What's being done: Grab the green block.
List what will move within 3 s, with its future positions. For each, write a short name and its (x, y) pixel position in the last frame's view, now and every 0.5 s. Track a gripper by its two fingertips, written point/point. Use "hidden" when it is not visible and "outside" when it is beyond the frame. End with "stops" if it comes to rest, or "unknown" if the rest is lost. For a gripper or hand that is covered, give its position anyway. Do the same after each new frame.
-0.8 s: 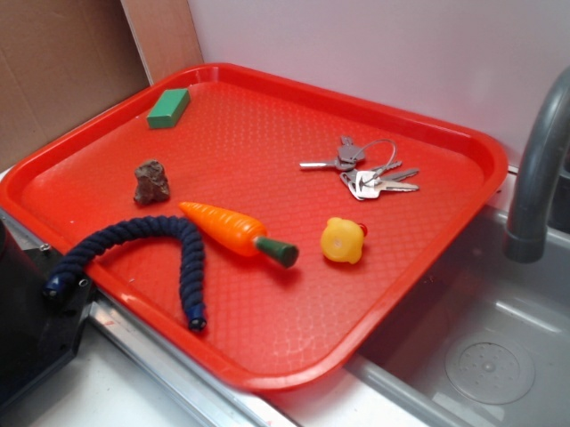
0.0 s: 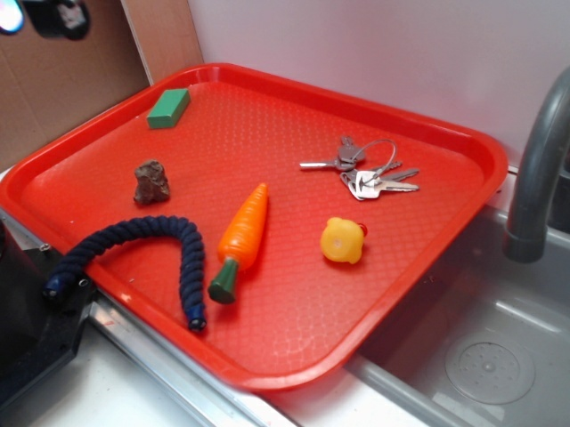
green block: (168, 109) (168, 109) (168, 109) (169, 105) (170, 102) (183, 97) (187, 94)
orange toy carrot: (241, 240) (269, 243) (297, 246) stops
robot's right gripper: (19, 39)/(72, 42) (97, 81)/(152, 80) (143, 113)/(195, 116) (145, 117)/(196, 122) (132, 118)/(183, 121) (158, 112)/(206, 116) (167, 114)/(204, 118)

